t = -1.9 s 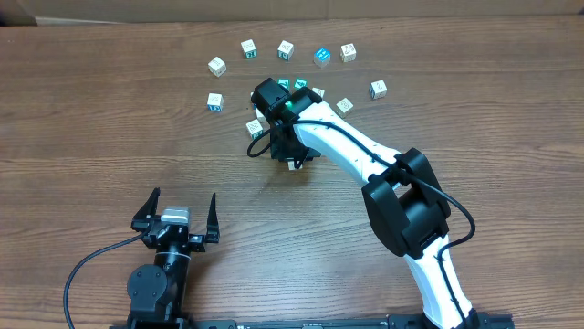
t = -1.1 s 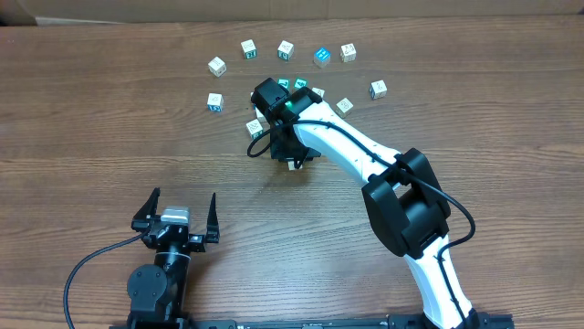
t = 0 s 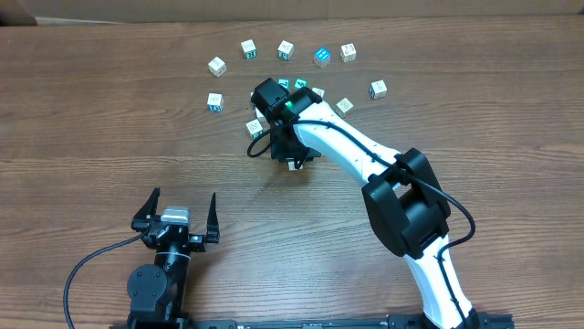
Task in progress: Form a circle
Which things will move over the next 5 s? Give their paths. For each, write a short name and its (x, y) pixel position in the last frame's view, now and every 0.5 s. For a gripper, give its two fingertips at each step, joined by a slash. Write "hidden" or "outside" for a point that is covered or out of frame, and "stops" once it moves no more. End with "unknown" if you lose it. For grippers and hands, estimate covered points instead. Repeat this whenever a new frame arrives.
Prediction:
white picture block: (296, 163) (295, 162) (292, 159) (295, 157) (305, 155) (316, 153) (315, 152) (316, 154) stops
robot's right gripper: (291, 156)/(301, 156) (291, 156)/(301, 156) (289, 153)/(299, 152) (288, 152)/(298, 152) (312, 147)/(322, 147) (312, 146)/(324, 146) (311, 145)/(323, 145) (314, 146)/(323, 147) (315, 147)/(324, 148) (317, 149)/(327, 151) (312, 141)/(332, 145)

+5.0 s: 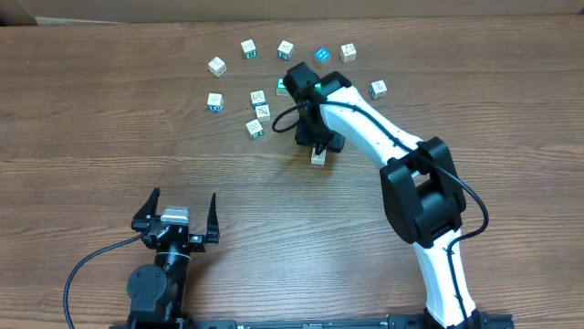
cream wooden block: hidden (344, 108) (344, 108) (344, 109) (345, 110) (347, 113) (347, 114) (346, 116) (343, 120) (341, 123) (346, 124)
robot's right gripper: (312, 141)/(332, 145) (337, 69)/(362, 73) (335, 89)/(359, 87) (336, 103)/(358, 100) (340, 101)/(354, 100) (341, 109)/(358, 108) (340, 109)/(358, 110) (343, 110)/(355, 111) (334, 118)/(350, 122) (333, 114)/(352, 115) (337, 116)/(353, 115)

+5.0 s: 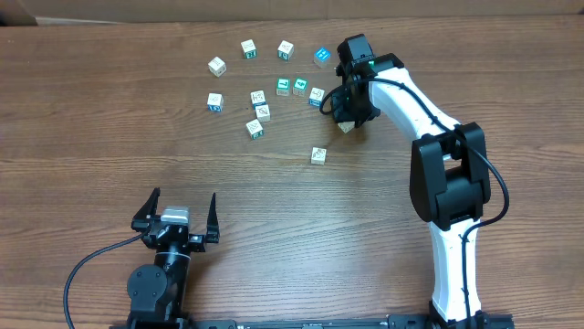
cream wooden block: (346, 124) (347, 125) (334, 129) (314, 135) (314, 139) stops
robot's right gripper: (337, 116)/(353, 115) (339, 120)/(353, 118) (335, 123)/(346, 122) (300, 130)/(311, 126) (306, 134)/(318, 130) (308, 137)/(319, 132) stops

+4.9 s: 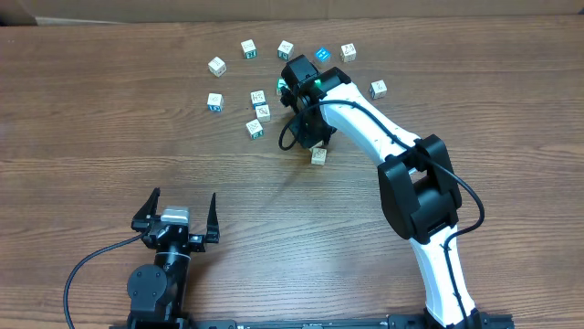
robot's right gripper: (307, 140)/(316, 134) (306, 140)/(315, 132) (308, 140)/(315, 133) (304, 141)/(316, 129) (306, 101)/(326, 92) (388, 95)/(415, 101) (409, 90)/(447, 104) stops

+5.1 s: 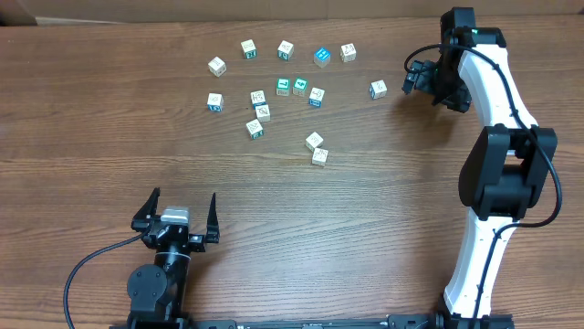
robot's left gripper: (159, 192)/(209, 196) (159, 192)/(209, 196) (160, 192)/(210, 196) (159, 184)/(211, 191) (165, 124)/(217, 133) (177, 69)/(226, 74) (198, 70)/(222, 72) (210, 79)/(211, 79) (237, 121)/(252, 121) (240, 124)/(260, 123) (244, 129)/(263, 127)

